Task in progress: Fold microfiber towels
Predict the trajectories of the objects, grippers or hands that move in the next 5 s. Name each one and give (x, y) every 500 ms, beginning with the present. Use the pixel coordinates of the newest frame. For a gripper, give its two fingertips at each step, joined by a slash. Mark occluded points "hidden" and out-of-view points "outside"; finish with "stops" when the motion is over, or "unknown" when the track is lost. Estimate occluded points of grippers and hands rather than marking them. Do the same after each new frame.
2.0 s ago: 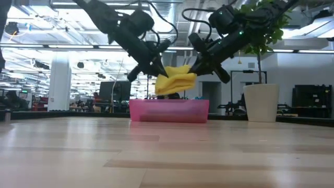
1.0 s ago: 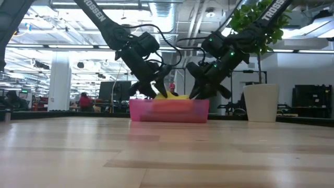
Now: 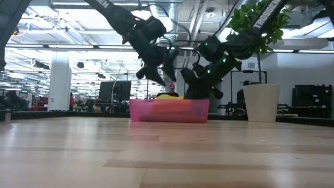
green microfiber towel: hidden hidden hidden hidden hidden hidden hidden hidden (311, 79) (297, 100) (291, 103)
robot's left gripper: (165, 85)/(174, 82) (159, 94)/(165, 93) (154, 108)/(160, 107) (160, 80)/(167, 78) (138, 58)/(146, 51) (140, 45)/(147, 23) (139, 76)/(146, 46) (149, 74)/(158, 39) (188, 49)/(203, 4) (229, 85)/(244, 44) (256, 96)/(275, 63)
robot's right gripper: (184, 99)/(188, 100) (185, 105)/(189, 106) (185, 105)/(189, 107) (196, 73)/(199, 75) (278, 38)/(281, 46) outside outside outside (298, 29)/(298, 29) (276, 25)/(276, 26) (264, 28)/(263, 28)

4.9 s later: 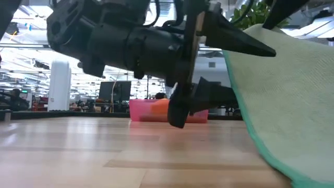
green microfiber towel: (292, 103) (283, 105) (243, 104) (194, 112) (171, 121) (167, 124) (168, 124) (174, 123) (180, 121) (197, 99) (193, 98)
robot's left gripper: (254, 96)/(276, 55) (279, 70)/(279, 68) (214, 4)/(214, 4) (143, 22)/(143, 22) (113, 50)/(113, 50) (114, 51)/(114, 51) (115, 51)/(115, 51) (118, 51)/(118, 51) (127, 51)/(127, 51) (142, 47)/(142, 47) (121, 67)/(121, 67)
robot's right gripper: (265, 29)/(265, 30) (273, 32)/(271, 34) outside outside outside outside outside outside outside (289, 48)/(289, 48) (271, 63)/(271, 63)

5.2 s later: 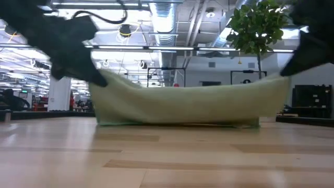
green microfiber towel: (189, 103) (181, 115) (175, 124) (176, 125) (177, 121) (176, 103) (175, 85) (169, 73) (165, 100) (167, 120) (167, 125)
robot's left gripper: (106, 86)/(106, 86) (59, 117)/(59, 117) (55, 125)/(51, 115) (62, 129)/(62, 106) (68, 123)/(73, 110) (64, 76)/(64, 76) (98, 34)/(98, 34) (102, 45)/(102, 45) (60, 86)/(60, 86) (14, 142)/(10, 132) (33, 97)/(28, 63)
robot's right gripper: (282, 75)/(282, 75) (314, 108)/(314, 108) outside (314, 132)/(319, 135) (318, 135)/(319, 136) (311, 101)/(311, 101) (271, 61)/(271, 61) (248, 48)/(248, 48) (281, 76)/(281, 77) outside (317, 78)/(310, 82)

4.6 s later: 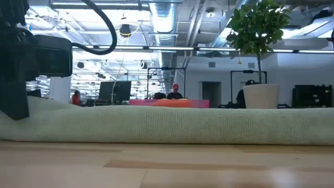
robot's left gripper: (15, 139)/(9, 122) (32, 101)/(28, 69) (5, 121)/outside (5, 120)/outside (18, 113)/(5, 94) (19, 113)/(6, 94) (18, 113)/(4, 94) (17, 113)/(5, 93) (17, 113)/(4, 93) (18, 114)/(5, 93) (20, 113)/(7, 93)
robot's right gripper: outside (308, 89)/(302, 90) (296, 118)/(284, 112) (296, 129)/(284, 123) (290, 133)/(283, 129) (289, 132)/(278, 127) (284, 123)/(283, 123) (272, 102)/(271, 102) (282, 113)/(273, 109) (287, 129)/(278, 125) (274, 114)/(274, 114)

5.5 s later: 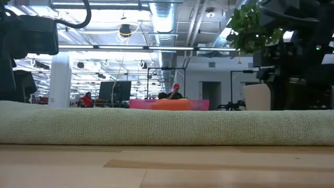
robot's left gripper: (20, 113)/(7, 93) (20, 113)/(7, 93) (24, 112)/(12, 93) (23, 112)/(12, 93) (43, 86)/(38, 66) (81, 85)/(70, 75) (96, 107)/(79, 100) (102, 125)/(85, 122) (97, 130)/(79, 124) (104, 112)/(90, 108) (101, 127)/(81, 125)
robot's right gripper: (287, 123)/(274, 117) (284, 128)/(278, 125) (273, 113)/(272, 113) (256, 99)/(256, 99) (259, 112)/(259, 112) (260, 118)/(260, 118) (259, 118)/(259, 118) (259, 118)/(258, 118) stops

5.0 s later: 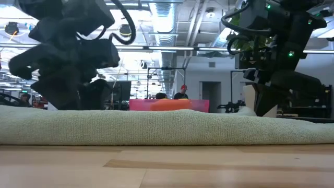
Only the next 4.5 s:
robot's left gripper: (101, 127)/(81, 125) (106, 119)/(90, 116) (106, 118)/(91, 115) (101, 118)/(98, 117) (95, 98)/(95, 98) (99, 104)/(99, 104) (104, 102)/(103, 102) (103, 113)/(99, 115) (104, 89)/(100, 83) (132, 97)/(130, 86)
robot's right gripper: (257, 118)/(256, 117) (257, 118)/(256, 117) (257, 118)/(256, 117) (257, 118)/(256, 117) (257, 118)/(256, 117) (258, 117)/(258, 117) (276, 115)/(276, 115) (275, 116)/(273, 114) (257, 78)/(255, 77) (248, 103)/(246, 104)

